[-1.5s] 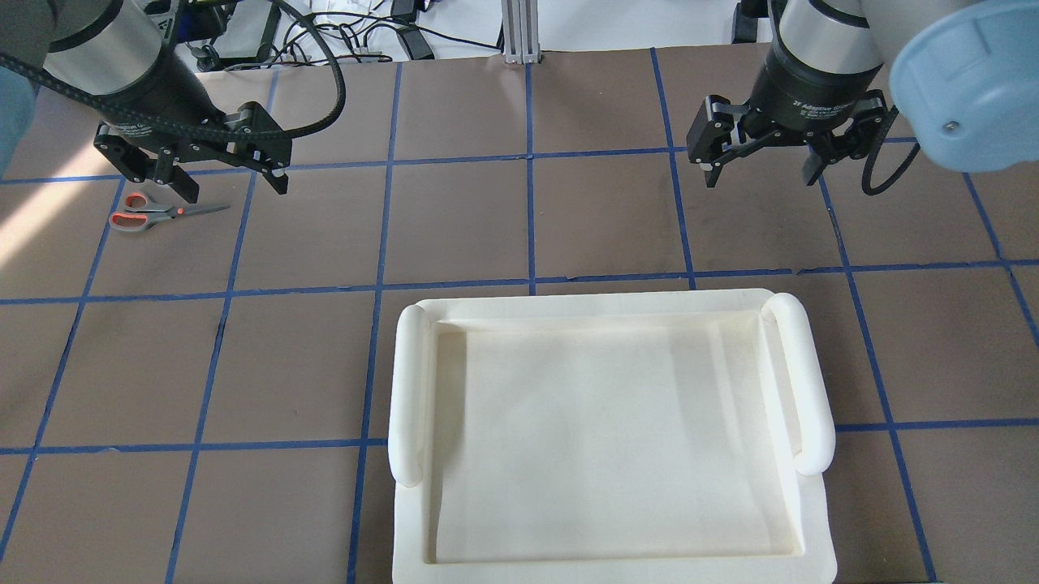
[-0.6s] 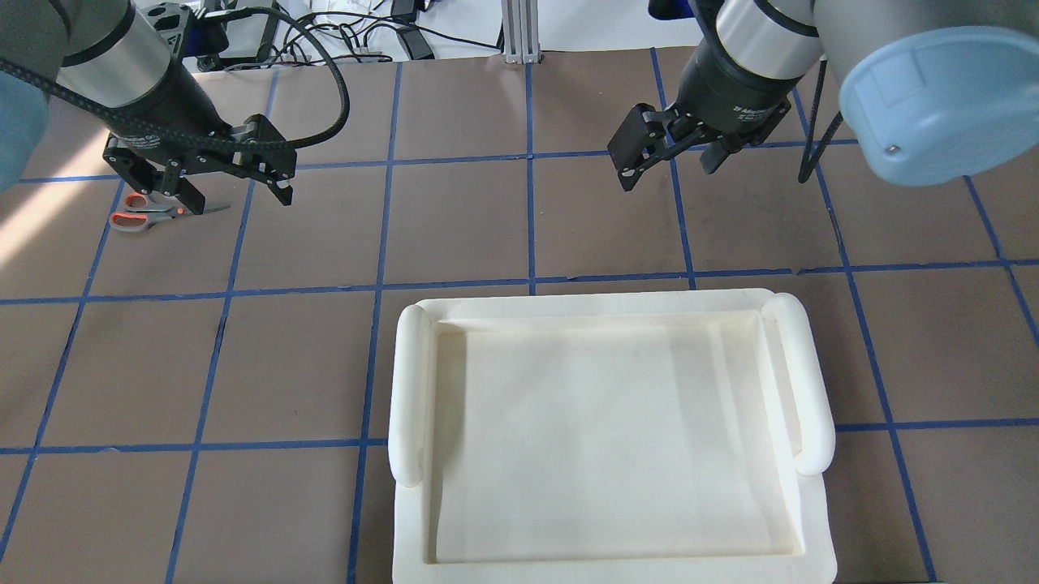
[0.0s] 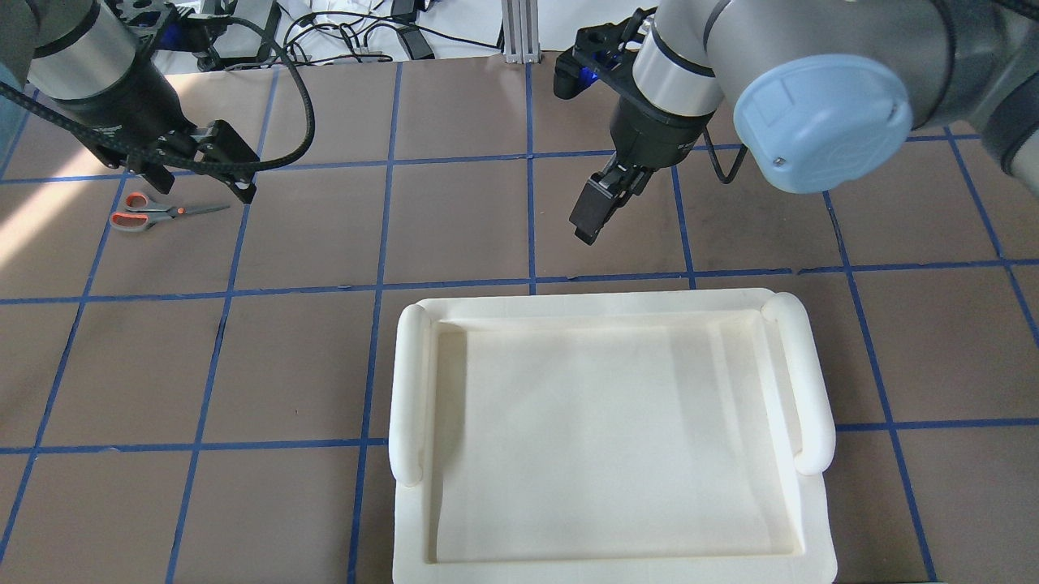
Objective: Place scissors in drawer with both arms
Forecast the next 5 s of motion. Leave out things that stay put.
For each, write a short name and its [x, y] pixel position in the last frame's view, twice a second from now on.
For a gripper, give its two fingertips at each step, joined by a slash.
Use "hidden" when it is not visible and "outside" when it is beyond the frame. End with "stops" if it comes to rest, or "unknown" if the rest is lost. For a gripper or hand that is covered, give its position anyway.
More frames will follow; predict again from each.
robot's left gripper: [172, 189]/[247, 198] [96, 186]/[156, 210] [81, 184]/[125, 218] [91, 184]/[122, 223] [116, 187]/[132, 228] [132, 177]/[140, 220] [145, 177]/[149, 219] [159, 180]/[161, 220] [170, 185]/[171, 222] stops
robot's right gripper: [585, 238]/[630, 193] [605, 274]/[608, 217] [584, 298]/[573, 245] [577, 309]/[567, 261] [584, 314]/[574, 269] [586, 312]/[576, 268] [583, 313]/[572, 276] [584, 323]/[574, 289] [579, 318]/[569, 285] [579, 327]/[570, 294] [577, 334]/[570, 305]

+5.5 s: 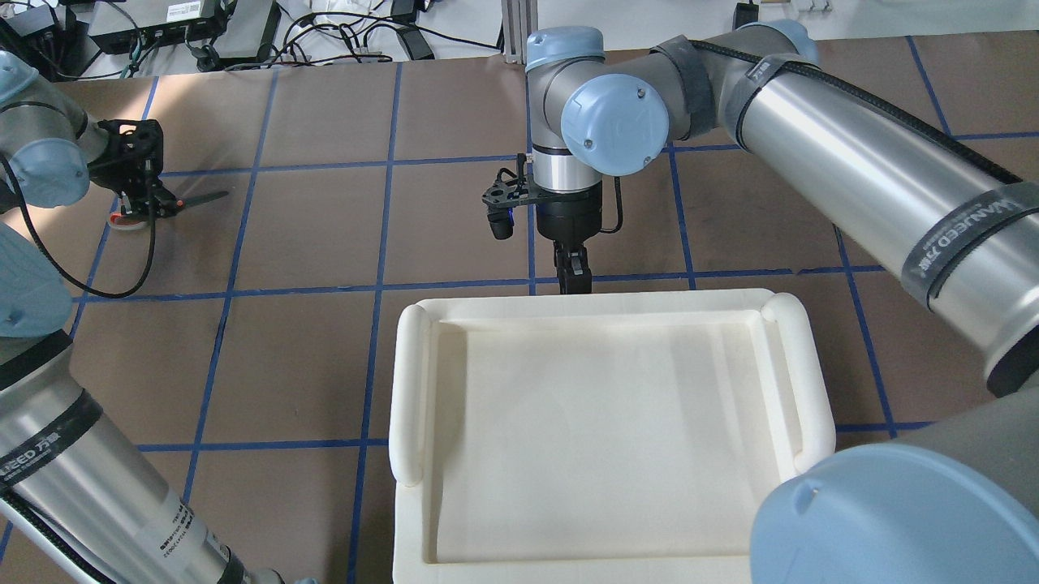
orange-handled scissors: [161, 206] [161, 199] [165, 185] [191, 165] [238, 154] [308, 176] [378, 197] [443, 227] [505, 260] [516, 278] [531, 294]
wooden drawer with white handle: hidden [579, 380] [573, 347] [568, 309] [567, 294] stops
white tray-topped cabinet: [610, 438] [609, 435] [603, 418] [610, 433] stops
robot's left gripper: [173, 201]/[174, 217] [173, 193]/[173, 208] [177, 179]/[176, 193] [201, 156]/[201, 171] [249, 144]/[250, 159] [316, 154]/[319, 170] [393, 183]/[398, 200] [461, 217]/[469, 234] [515, 248]/[523, 265] [521, 275]/[528, 293] [539, 287]/[547, 305]
robot's right gripper: [576, 329]/[570, 303] [571, 301]/[566, 279] [561, 260]/[557, 240] [556, 217]/[550, 197] [555, 200]/[549, 178] [567, 176]/[565, 140] [648, 149]/[662, 95] [736, 147]/[784, 100] [725, 134]/[807, 121] [702, 129]/[790, 134] [698, 130]/[786, 136]

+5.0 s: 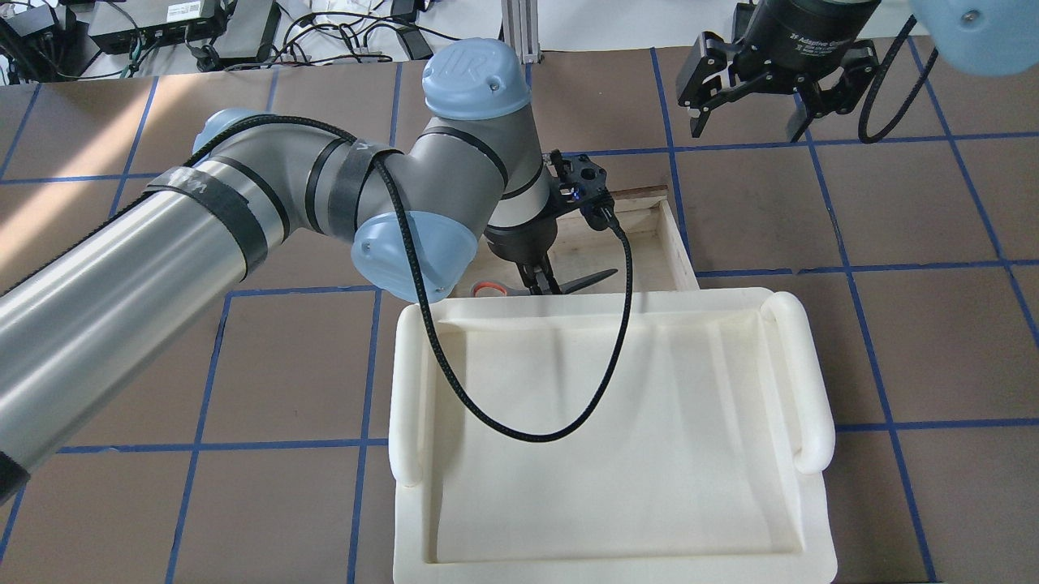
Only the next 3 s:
robot's left gripper: [538, 287]/[546, 305] [531, 259]/[557, 314] [501, 230]/[549, 276] [410, 179]/[479, 203] [290, 153]/[369, 160] [234, 177]/[316, 170] [223, 187]/[303, 177]

